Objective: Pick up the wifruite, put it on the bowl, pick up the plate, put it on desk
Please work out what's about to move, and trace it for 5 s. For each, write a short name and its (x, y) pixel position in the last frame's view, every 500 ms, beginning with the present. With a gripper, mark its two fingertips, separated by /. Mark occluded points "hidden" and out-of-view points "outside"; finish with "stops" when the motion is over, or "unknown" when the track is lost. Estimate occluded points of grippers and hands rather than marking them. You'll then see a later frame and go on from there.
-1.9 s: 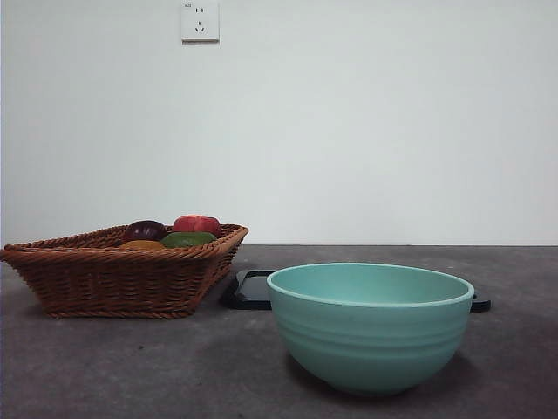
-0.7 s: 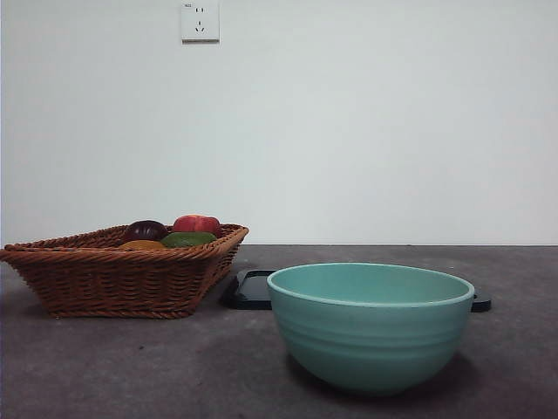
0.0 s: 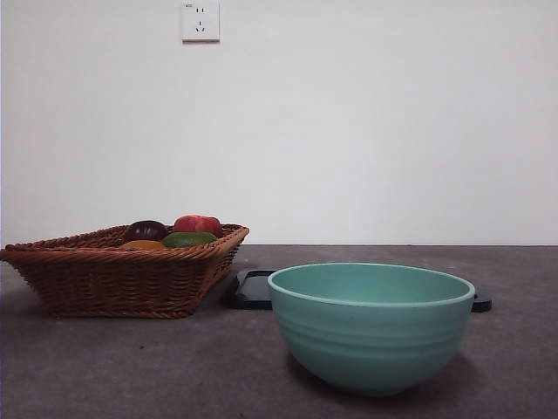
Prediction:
orange-brown kiwi fruit: (142, 262) (142, 262) (142, 262) (142, 262) (142, 262) (142, 262) (142, 262) (142, 262) (142, 262) (143, 250) (137, 227)
left gripper: outside outside outside outside outside outside (12, 114)/(99, 89) (69, 214)/(157, 202) (93, 264)/(175, 261) (109, 258)/(176, 261) (119, 224)/(171, 235)

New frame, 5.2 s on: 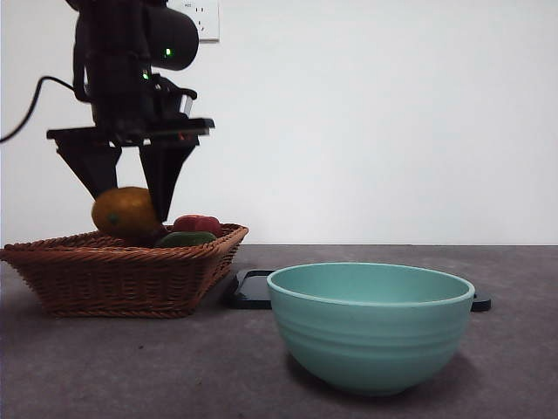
orange-brown kiwi fruit: (127, 212) (194, 97) (322, 153) (381, 279) (370, 329) stops
left gripper: (110, 208)/(163, 221) (167, 90)/(237, 105) (289, 151)/(376, 160) (349, 277)/(437, 293) (336, 328)/(425, 340) (321, 314)/(435, 331) (283, 92)/(400, 56) outside outside outside outside
right gripper: outside outside outside outside outside outside outside outside (514, 2)/(556, 22) (472, 108)/(540, 130) (426, 250)/(507, 270)

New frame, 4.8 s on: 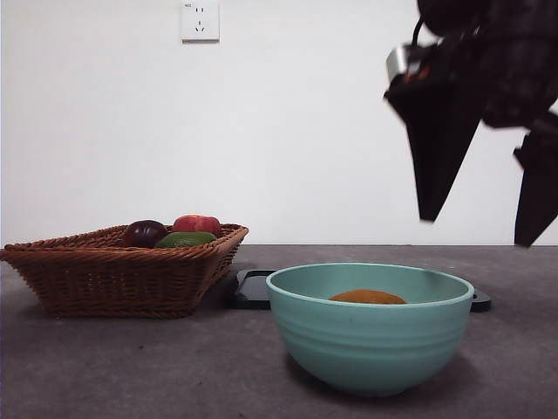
orange-brown kiwi fruit: (368, 333) (368, 333) (369, 317) hidden (339, 258) hidden hidden hidden hidden hidden hidden
teal bowl: (371, 327) (371, 327) (370, 313) (356, 242) (337, 257) (337, 263) stops
right gripper: (427, 221)/(521, 246) (423, 300)/(483, 310) (422, 305)/(446, 298) (402, 229)/(415, 226) (376, 239)/(392, 240) (375, 188)/(429, 194) (403, 94)/(478, 111) outside outside outside outside

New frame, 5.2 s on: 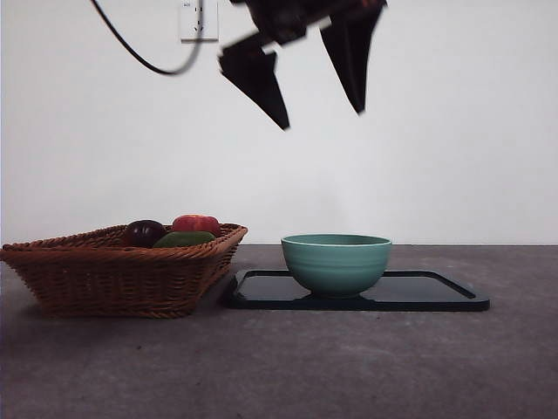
orange-brown kiwi fruit: hidden hidden hidden hidden hidden (316, 232) (264, 146) (158, 101) (111, 153) (123, 225) (125, 260)
left gripper: (286, 129)/(360, 113) (299, 208)/(359, 212) (306, 236)/(362, 241) (309, 254)/(356, 260) (312, 259)/(347, 265) (304, 233)/(339, 237) (246, 138)/(287, 140) (137, 93)/(185, 96) (89, 146)/(139, 149) (100, 221)/(151, 219) (103, 254)/(151, 254)

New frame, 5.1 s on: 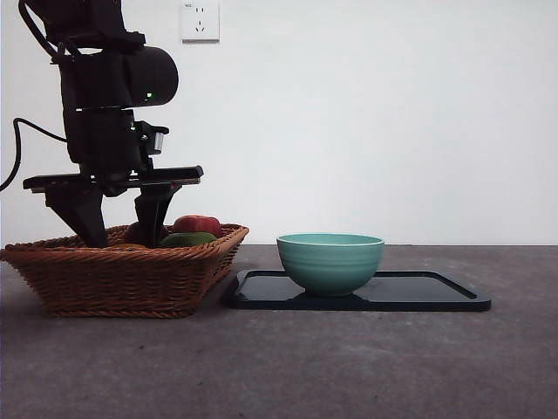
teal bowl: (330, 264) (330, 264) (330, 264) (330, 264) (330, 264) (330, 264) (330, 264) (330, 264) (337, 235) (362, 196) (371, 271)
left gripper: (103, 258)/(150, 259) (85, 192)/(173, 177) (82, 73)/(171, 38) outside outside outside outside outside outside outside outside
right gripper: outside outside outside outside outside (367, 72)/(455, 111) (342, 192)/(404, 209) (361, 250)/(387, 259) (380, 230)/(389, 232) (413, 185)/(423, 184) (430, 262)/(442, 255)

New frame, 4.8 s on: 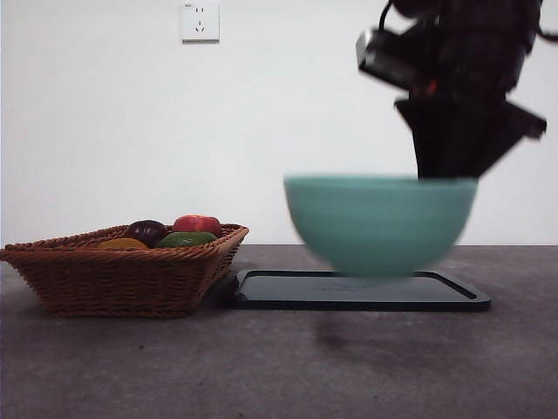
teal bowl: (379, 224) (366, 315) (370, 328) stops
right gripper: (438, 211)/(448, 207) (427, 307)/(441, 299) (419, 253)/(469, 263) (397, 144)/(503, 183) outside outside outside outside outside outside outside

